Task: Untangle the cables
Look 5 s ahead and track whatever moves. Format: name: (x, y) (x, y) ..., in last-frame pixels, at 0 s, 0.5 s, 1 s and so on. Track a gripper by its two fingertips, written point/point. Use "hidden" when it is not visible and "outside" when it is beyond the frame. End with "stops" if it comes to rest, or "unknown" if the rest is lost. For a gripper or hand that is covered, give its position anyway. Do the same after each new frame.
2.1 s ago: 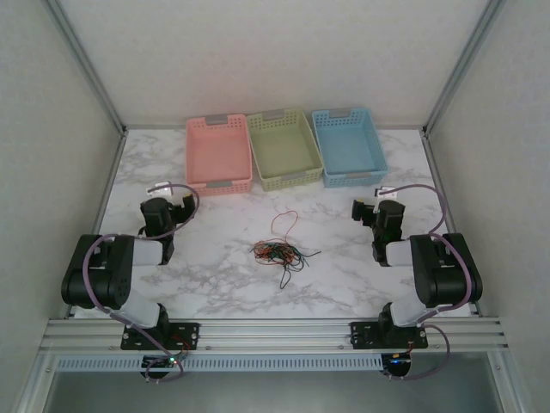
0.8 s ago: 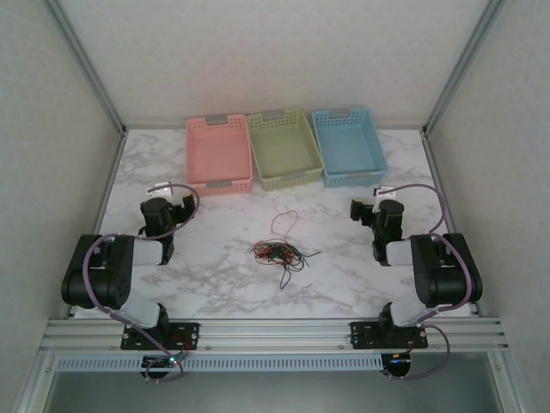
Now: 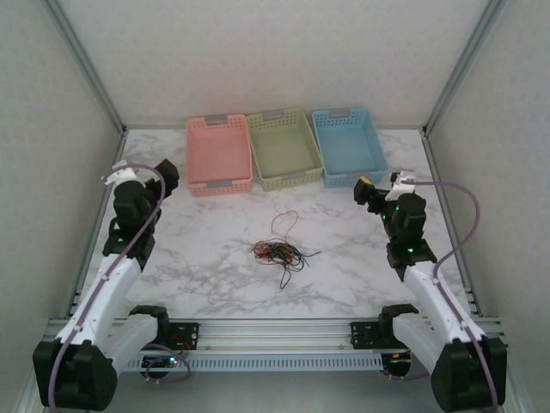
long black cable: (286, 257) (286, 257) (286, 257) (286, 257) (285, 257) (283, 256) (283, 252) (288, 247) (296, 243) stops
short black cable: (282, 254) (282, 254) (282, 254) (282, 254) (281, 253) (280, 252) (280, 249) (283, 246) (288, 244) stops
robot's left gripper: (134, 177)/(159, 158) (159, 211)/(183, 196) (170, 220)/(194, 207) (166, 220)/(190, 208) (165, 221)/(189, 209) (165, 220)/(190, 209) (193, 225)/(213, 216) (235, 241)/(257, 237) (250, 236)/(273, 233) (261, 229)/(280, 227) (266, 228)/(277, 228)
robot's right gripper: (369, 171)/(397, 179) (323, 218)/(336, 221) (278, 260)/(291, 259) (279, 254)/(289, 254) (281, 254)/(285, 255) (281, 250)/(281, 250) (278, 243)/(278, 243) (299, 230)/(299, 230) (305, 224)/(305, 224) stops

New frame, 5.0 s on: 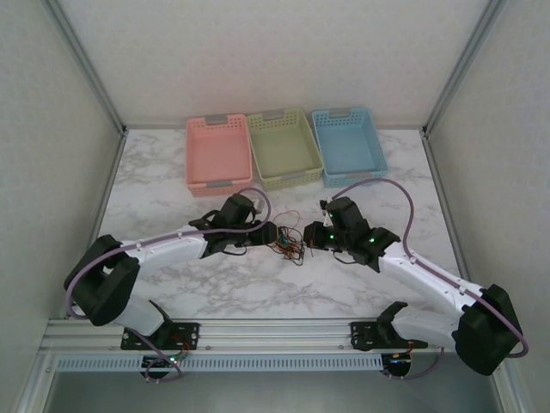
tangled multicolored cable bundle: (286, 242) (286, 242) (287, 241) (285, 239) (270, 241) (245, 240) (235, 242) stops
long black cable: (296, 243) (296, 243) (296, 243) (295, 241) (293, 237) (290, 232) (292, 231) (297, 233) (291, 238) (264, 259) (242, 276)
short black cable: (288, 244) (288, 244) (289, 243) (287, 241) (269, 244) (244, 243) (235, 245) stops
robot's left gripper: (266, 228)/(277, 227) (266, 230)/(277, 229) (270, 228)/(277, 226) (272, 225)/(273, 225) (253, 226)/(253, 226) (222, 224)/(222, 224) (215, 228)/(216, 228) (215, 229)/(215, 229) (216, 231)/(216, 231) stops
robot's right gripper: (304, 225)/(304, 225) (304, 226)/(304, 226) (304, 227)/(304, 227) (305, 228)/(305, 228) (318, 225)/(318, 225) (351, 219)/(351, 219) (365, 221)/(365, 221) (376, 223)/(376, 223) (368, 219)/(373, 223) (326, 210)/(334, 213) (252, 232)/(261, 231)

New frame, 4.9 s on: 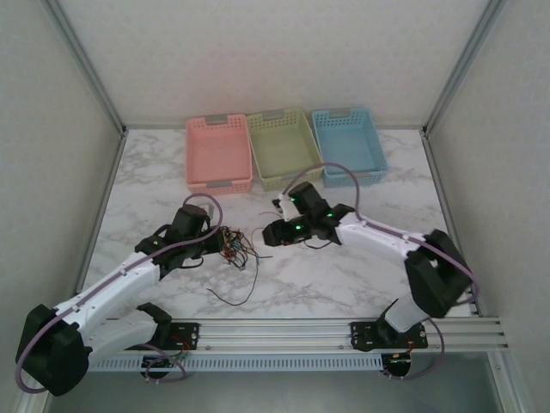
tangled multicolored cable bundle: (236, 244) (236, 245) (239, 245) (250, 241) (263, 238) (267, 236) (259, 237) (250, 237) stops
long black cable: (242, 276) (242, 276) (246, 273) (274, 261) (307, 247) (330, 235) (338, 228) (346, 221) (350, 197) (352, 163) (351, 144)
short black cable: (236, 246) (236, 246) (240, 246) (253, 243) (268, 240) (273, 237) (263, 237) (253, 236) stops
robot's left gripper: (220, 231)/(220, 231) (220, 231)/(220, 231) (218, 230)/(218, 230) (214, 228)/(214, 228) (212, 226)/(212, 226) (209, 225)/(209, 225) (190, 228)/(191, 228) (195, 228)/(195, 228) (198, 228)/(199, 228) stops
robot's right gripper: (261, 231)/(270, 230) (241, 236)/(247, 235) (252, 235)/(252, 235) (306, 224)/(306, 224) (341, 218)/(341, 218) (365, 219)/(365, 219) (386, 219)/(386, 219) (377, 212)/(377, 212) (386, 157)/(386, 157) (387, 116)/(387, 116) (371, 137)/(371, 137)

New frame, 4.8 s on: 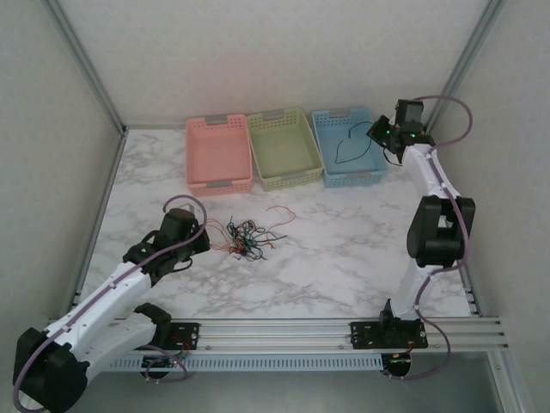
tangled multicolored cable bundle: (247, 237) (247, 237) (247, 237) (247, 238) (247, 238) (247, 238) (250, 238) (253, 238) (256, 238) (256, 238) (260, 235)
long black cable: (353, 143) (348, 147) (344, 150) stops
short black cable: (249, 236) (249, 236) (249, 236) (249, 236) (249, 236) (249, 236) (253, 235) (256, 234) (260, 233) (260, 232) (266, 228)
robot's right gripper: (379, 123)/(379, 123) (368, 144)/(368, 144) (362, 143)/(368, 149) (361, 144)/(369, 151) (294, 201)/(303, 203) (260, 221)/(270, 222) (255, 224)/(259, 224) (262, 220)/(262, 220) (270, 224)/(275, 224) (267, 220)/(271, 220) (272, 215)/(272, 215)

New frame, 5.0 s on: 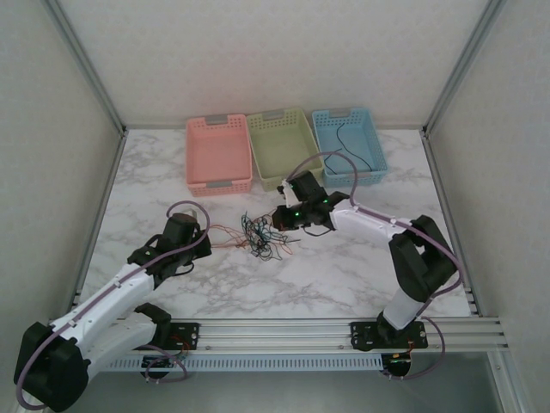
tangled multicolored cable bundle: (260, 235) (265, 239) (264, 241) stops
short black cable: (266, 228) (320, 226) (307, 228) (293, 229) (284, 230) (289, 228) (293, 226) (297, 225) stops
robot's left gripper: (203, 235)/(203, 234) (198, 233)/(198, 233) (193, 233)/(193, 233) (194, 237)/(208, 232) (212, 229)/(229, 224) (242, 231)/(259, 232) (255, 239)/(270, 242) (265, 232)/(281, 235) (271, 228)/(286, 231) stops
robot's right gripper: (274, 214)/(274, 214) (336, 213)/(336, 213) (353, 211)/(353, 211) (303, 212)/(303, 212) (289, 214)/(289, 214) (297, 208)/(297, 208) (305, 208)/(305, 208) stops

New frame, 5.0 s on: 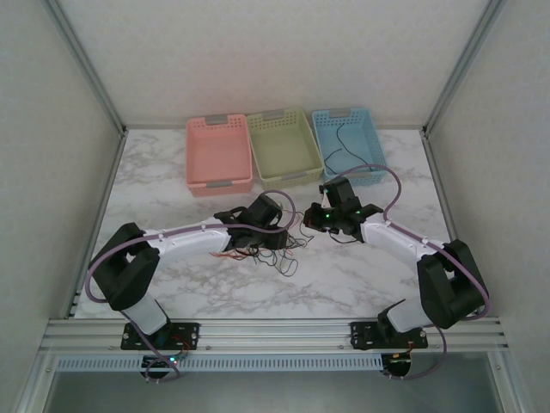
short black cable: (299, 226) (299, 226) (300, 227) (318, 225) (336, 223) (341, 206) (346, 157) (350, 151) (353, 158) stops
robot's left gripper: (273, 231)/(285, 233) (277, 235)/(288, 237) (281, 235)/(282, 236) (271, 234)/(271, 234) (255, 232)/(255, 232) (251, 235)/(252, 235) (250, 235)/(251, 235) (248, 235)/(249, 235) stops
robot's right gripper: (306, 211)/(306, 211) (306, 211)/(306, 211) (306, 212)/(306, 212) (318, 207)/(318, 207) (345, 211)/(345, 211) (352, 200)/(352, 200) (358, 139)/(358, 139) (350, 130)/(357, 137) (328, 150)/(338, 156) (274, 214)/(283, 215) (262, 231)/(269, 231)

